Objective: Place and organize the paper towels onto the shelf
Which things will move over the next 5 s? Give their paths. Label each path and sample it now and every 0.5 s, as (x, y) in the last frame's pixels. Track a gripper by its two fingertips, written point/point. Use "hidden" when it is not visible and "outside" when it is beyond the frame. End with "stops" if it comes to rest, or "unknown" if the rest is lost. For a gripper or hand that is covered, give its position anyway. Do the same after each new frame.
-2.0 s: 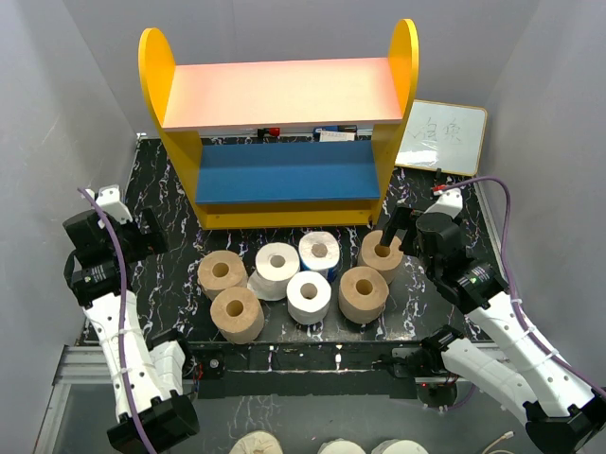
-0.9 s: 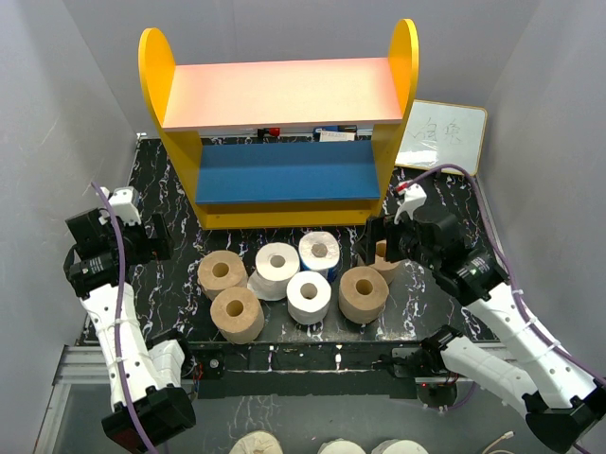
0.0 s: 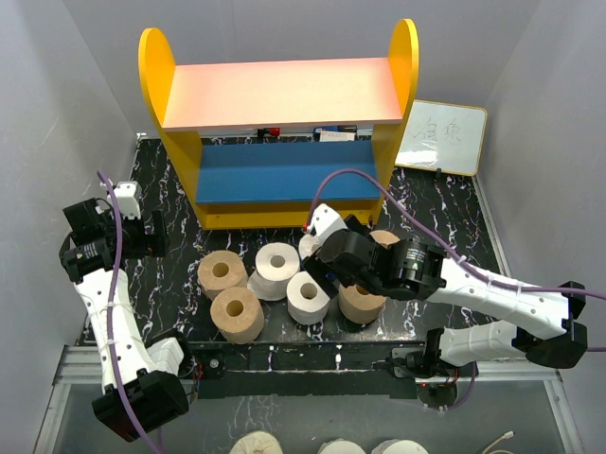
white paper roll: (309, 297) (309, 297) (309, 297) (309, 297) (309, 297) (309, 297) (309, 297) (306, 293) (304, 254) (354, 180) (356, 158)
robot's left gripper: (135, 240)/(170, 240) (136, 240)/(171, 240) (134, 242)/(170, 243) (134, 242)/(169, 243) (132, 242)/(168, 244) (132, 242)/(167, 244) (132, 248)/(168, 250) (133, 249)/(168, 252) (135, 248)/(170, 251) (136, 236)/(170, 238) (139, 223)/(172, 225)
robot's right gripper: (323, 274)/(348, 248) (321, 282)/(335, 262) (315, 287)/(325, 266) (301, 326)/(306, 305) (302, 318)/(309, 295) (304, 315)/(311, 293) (301, 313)/(305, 297) (302, 308)/(303, 304) (296, 259)/(300, 252) (343, 194)/(346, 187) (348, 165)/(351, 159)

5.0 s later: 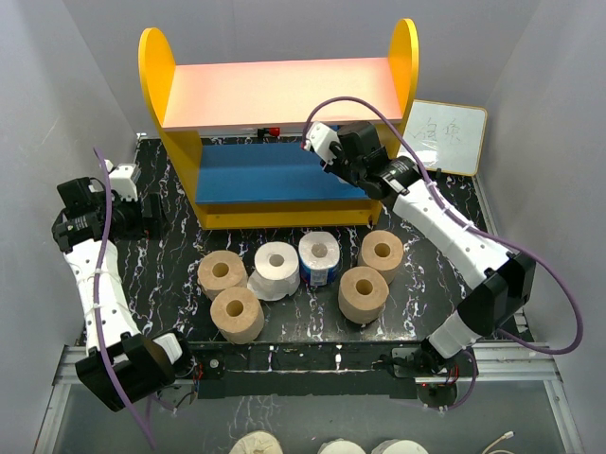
white paper roll with loose sheet: (276, 270) (276, 270) (276, 270) (276, 270) (276, 270) (276, 270) (278, 270) (280, 269) (282, 225) (322, 160) (313, 160)
robot's left gripper: (139, 223)/(172, 225) (138, 224)/(170, 227) (138, 224)/(170, 227) (140, 229)/(171, 231) (140, 233)/(172, 235) stops
robot's right gripper: (349, 165)/(352, 159) (346, 162)/(350, 155) (315, 187)/(339, 157) (288, 283)/(298, 250) (282, 286)/(287, 252) (275, 286)/(281, 254) (274, 277)/(276, 266) (278, 275)/(279, 268) (279, 226)/(282, 217) (314, 167)/(318, 159) (303, 165)/(307, 157)

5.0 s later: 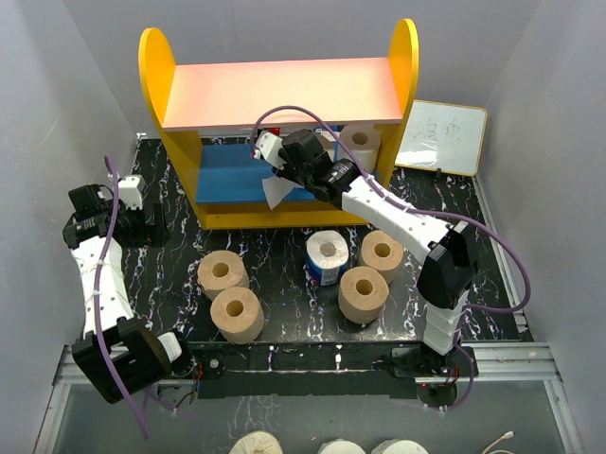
paper roll in blue wrapper: (327, 257) (327, 257) (327, 257) (327, 257) (327, 256) (324, 254) (304, 239) (283, 210) (267, 172) (256, 164) (256, 170)
robot's left gripper: (138, 234)/(171, 236) (138, 235)/(170, 236) (136, 238)/(169, 238) (147, 246)/(178, 245) (152, 249)/(182, 248) (153, 249)/(183, 248) (153, 248)/(183, 247) (156, 248)/(186, 246) (153, 242)/(183, 241) (149, 241)/(180, 241) (147, 234)/(177, 236)
robot's right gripper: (303, 165)/(307, 157) (302, 173)/(316, 148) (293, 274)/(305, 238) (324, 286)/(332, 258) (324, 272)/(334, 248) (320, 265)/(325, 253) (311, 257)/(312, 252) (274, 227)/(277, 222) (253, 185)/(255, 180) (251, 173)/(253, 168) (242, 178)/(258, 149)

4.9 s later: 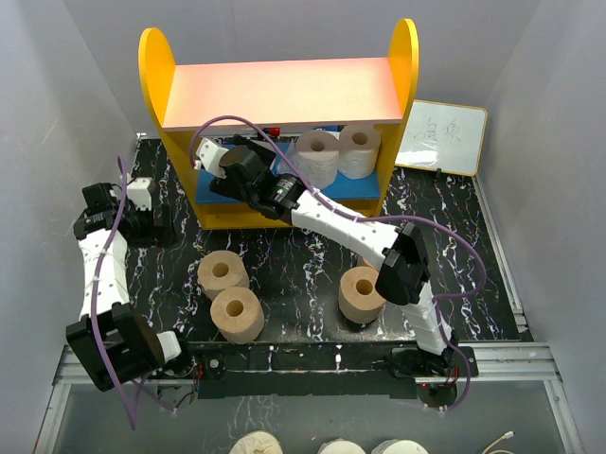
brown paper roll: (363, 294) (363, 294) (363, 294) (363, 294) (363, 294) (363, 294) (363, 294) (363, 294) (363, 293) (363, 292) (342, 289)
robot's left gripper: (147, 237)/(178, 239) (144, 221)/(174, 231) (144, 228)/(169, 258) (194, 197)/(218, 224) (235, 195)/(256, 228) (185, 209)/(217, 227) (170, 214)/(205, 228) (168, 216)/(203, 230) stops
robot's right gripper: (241, 176)/(256, 150) (252, 193)/(273, 164) (290, 211)/(323, 187) (336, 223)/(373, 211) (363, 240)/(400, 232) (309, 280)/(333, 256) (339, 312)/(358, 290) (345, 302)/(361, 289) (348, 300)/(358, 291) (354, 292)/(355, 292) (333, 291)/(333, 291)

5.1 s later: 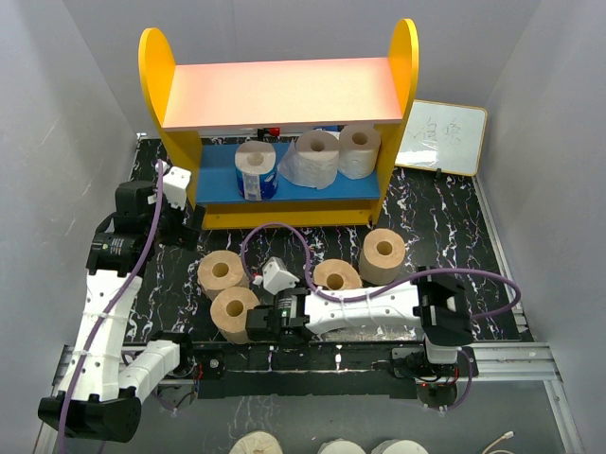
brown paper roll: (336, 288) (317, 263) (311, 228) (325, 169) (351, 100) (354, 72) (356, 68) (367, 67) (373, 70) stops
robot's left gripper: (163, 218)/(198, 230) (160, 218)/(196, 229) (154, 211)/(191, 222) (153, 208)/(190, 218) (154, 209)/(191, 217) (155, 209)/(191, 217) (155, 208)/(192, 217) (156, 207)/(193, 216) (156, 208)/(192, 216) (150, 206)/(188, 213) (155, 209)/(192, 217)
robot's right gripper: (325, 289)/(326, 289) (303, 269)/(304, 268) (299, 234)/(299, 233) (314, 182)/(315, 181) (331, 109)/(332, 108) (342, 80)/(342, 79) (348, 74)/(349, 73) (354, 76)/(357, 73) (329, 79)/(367, 55) (322, 239)/(329, 220) (381, 235)/(401, 224)

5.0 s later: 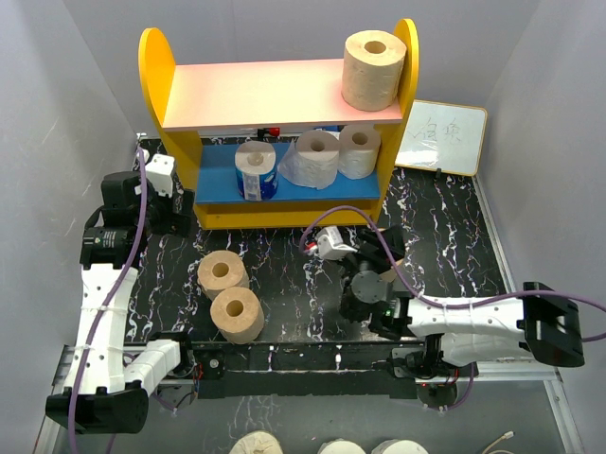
robot's left gripper: (154, 208)/(191, 216) (159, 210)/(195, 218) (158, 211)/(194, 218) (158, 213)/(194, 220) (159, 212)/(195, 220) (157, 213)/(193, 220) (153, 222)/(189, 229) stops
robot's right gripper: (376, 236)/(396, 224) (393, 222)/(432, 214) (407, 198)/(450, 199) (487, 176)/(527, 181) (434, 183)/(464, 192) (422, 211)/(452, 213) (411, 250)/(439, 233) (385, 264)/(405, 245) (371, 272)/(386, 251) (368, 271)/(382, 251) (371, 273)/(383, 255)

